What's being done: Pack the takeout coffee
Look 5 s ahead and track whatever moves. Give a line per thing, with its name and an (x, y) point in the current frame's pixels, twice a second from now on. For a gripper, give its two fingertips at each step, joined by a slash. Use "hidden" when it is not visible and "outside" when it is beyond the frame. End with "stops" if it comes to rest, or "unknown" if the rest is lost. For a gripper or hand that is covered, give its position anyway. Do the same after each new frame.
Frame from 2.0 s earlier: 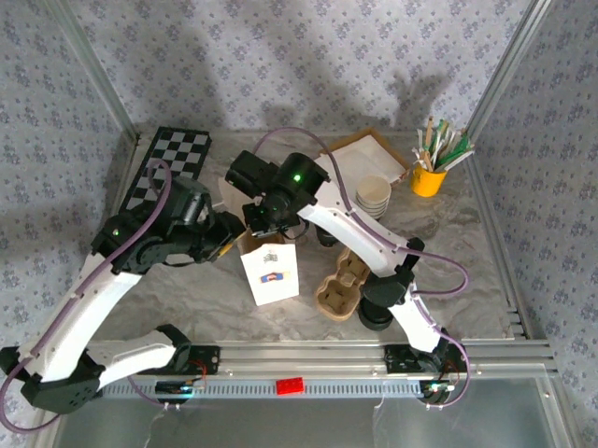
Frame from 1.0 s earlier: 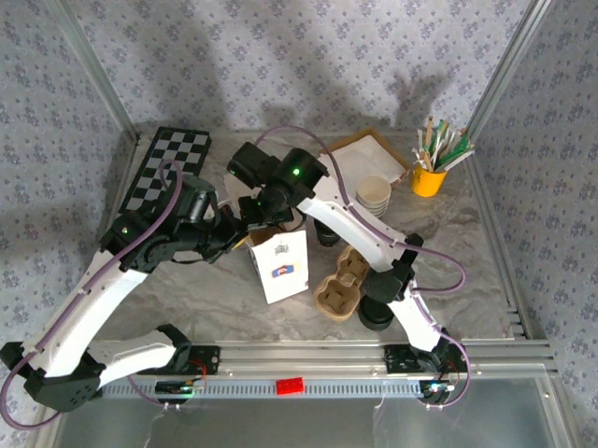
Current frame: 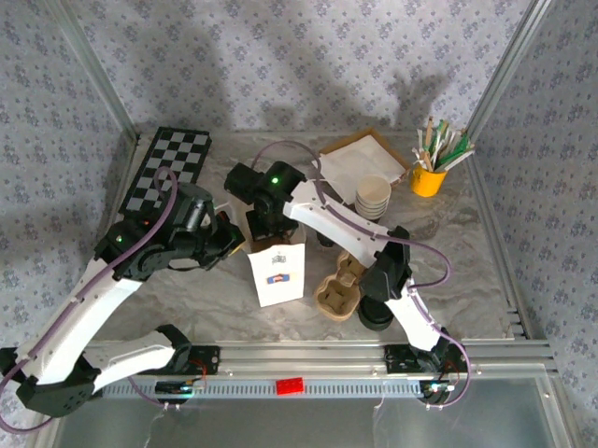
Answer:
white paper bag: (269, 247) (272, 246) (272, 242) (270, 237) (269, 236) (269, 236) (269, 236) (268, 235) (260, 229) (250, 223) (245, 220)
brown pulp cup carrier: (271, 249) hidden hidden hidden (277, 247) hidden hidden (277, 245) (263, 237) (252, 230) (249, 228)
robot's left gripper: (241, 240)/(242, 240) (240, 241)/(240, 241) (242, 237)/(243, 235) (243, 236)/(243, 236) (241, 236)/(241, 235) (241, 235)/(241, 235) (241, 235)/(241, 235) (239, 236)/(239, 236) (234, 229)/(235, 229) (226, 225)/(227, 224) (206, 224)/(219, 214)
robot's right gripper: (272, 234)/(272, 234) (274, 239)/(275, 239) (269, 237)/(269, 237) (278, 238)/(278, 238) (275, 229)/(275, 229) (278, 233)/(279, 233) (275, 232)/(275, 232) (271, 218)/(271, 218) (260, 206)/(270, 202) (253, 192)/(272, 188) (315, 191)/(345, 191)

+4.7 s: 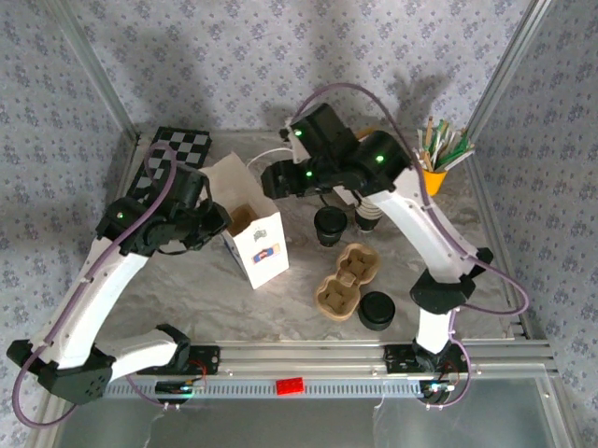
robot's left gripper: (217, 227)/(224, 221) (207, 222)/(221, 211) (203, 219)/(212, 213) (203, 220)/(215, 212) (201, 221)/(215, 211) (201, 221)/(215, 211) (201, 224)/(215, 213) stops
robot's right gripper: (268, 186)/(292, 183) (337, 220)/(368, 221) (322, 219)/(355, 219) (322, 221)/(351, 211) (320, 223)/(344, 208) (317, 227)/(337, 213) (317, 224)/(337, 215) (307, 227)/(337, 223) (310, 235)/(341, 224) (313, 233)/(340, 219) (313, 234)/(337, 221)

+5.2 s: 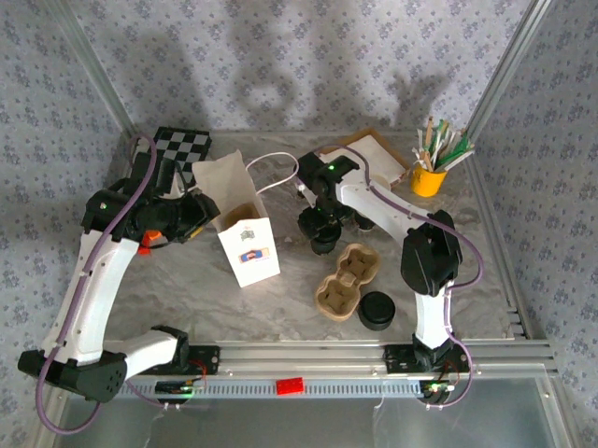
robot's left gripper: (199, 227)/(213, 216) (199, 227)/(214, 215) (193, 230)/(212, 215) (189, 230)/(208, 214) stops
robot's right gripper: (313, 234)/(336, 221) (315, 233)/(334, 222) (321, 227)/(342, 221) (321, 225)/(343, 222) (311, 228)/(333, 226) (310, 227)/(340, 224) (311, 232)/(341, 223) (309, 233)/(336, 222) (308, 231)/(337, 223) (311, 234)/(338, 229) (313, 232)/(340, 227)

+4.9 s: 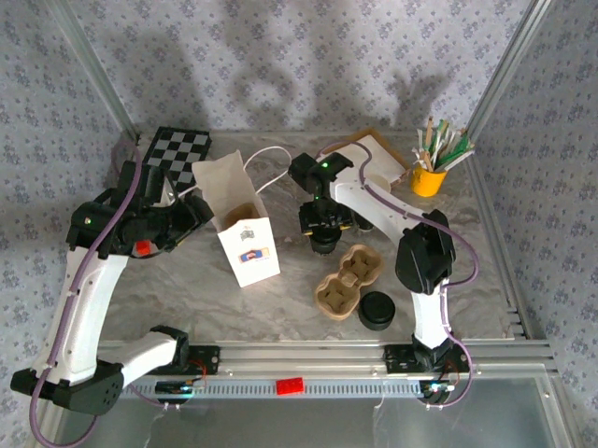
brown pulp cup carrier: (245, 226) (245, 226) (245, 226) (245, 226) (245, 226) (245, 226) (236, 226) (226, 221) (229, 220) (234, 221) hidden
black lidded coffee cup: (324, 234) (324, 233) (324, 233) (336, 234) (348, 241) (338, 231) (330, 228) (318, 228) (299, 218) (294, 210) (293, 205)
robot's left gripper: (186, 233)/(206, 217) (186, 233)/(206, 217) (185, 233)/(205, 217) (181, 236)/(202, 219) (190, 230)/(212, 214) (207, 217)/(222, 209) (212, 208)/(212, 208) (208, 201)/(208, 201) (212, 201)/(212, 201) (225, 200)/(226, 200) (244, 202)/(245, 202)
robot's right gripper: (313, 231)/(340, 227) (311, 229)/(338, 225) (314, 229)/(337, 226) (327, 226)/(350, 224) (342, 230)/(367, 229) (333, 218)/(358, 217) (324, 219)/(350, 217) (316, 220)/(342, 219) (300, 210)/(325, 211) (297, 201)/(321, 203) (293, 196)/(317, 201)

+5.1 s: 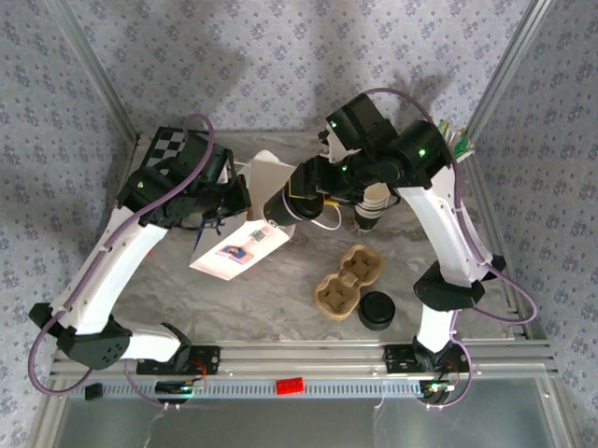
white paper bag: (249, 217) (282, 212) (283, 220) (283, 227) (286, 231) (289, 234) (290, 233) (290, 233) stops
black lidded coffee cup: (292, 203) (299, 198) (300, 204) (297, 212) (292, 220) (290, 226) (292, 229) (292, 231) (291, 234) hidden hidden
robot's left gripper: (245, 201)/(245, 201) (259, 200)/(259, 200) (273, 202)/(273, 202) (269, 210)/(269, 210) (262, 224)/(266, 220) (264, 221)/(266, 220) (264, 221)/(265, 220) (266, 220)/(267, 220) (263, 222)/(266, 220) (258, 223)/(261, 220) (256, 223)/(260, 219)
robot's right gripper: (296, 193)/(319, 198) (304, 185)/(327, 192) (302, 190)/(326, 196) (291, 204)/(315, 207) (278, 217)/(302, 219) (278, 218)/(302, 219) (284, 229)/(308, 229) (281, 236)/(304, 235) (279, 242)/(302, 239) stops

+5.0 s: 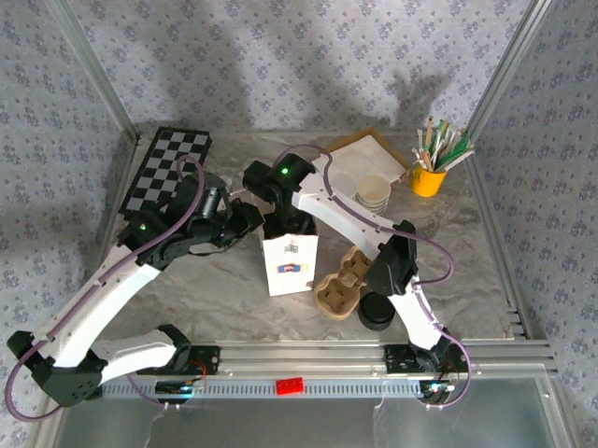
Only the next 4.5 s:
white paper bag: (286, 235) (288, 235) (289, 235) (290, 235) (290, 234) (291, 234) (291, 234) (291, 233) (294, 231) (297, 230)
robot's right gripper: (279, 246)/(302, 242) (283, 248)/(305, 242) (286, 250)/(308, 244) (287, 253)/(309, 246) (288, 253)/(309, 247) (289, 252)/(310, 246) (290, 253)/(311, 247) (289, 252)/(311, 246) (289, 249)/(315, 241) (289, 246)/(319, 238)

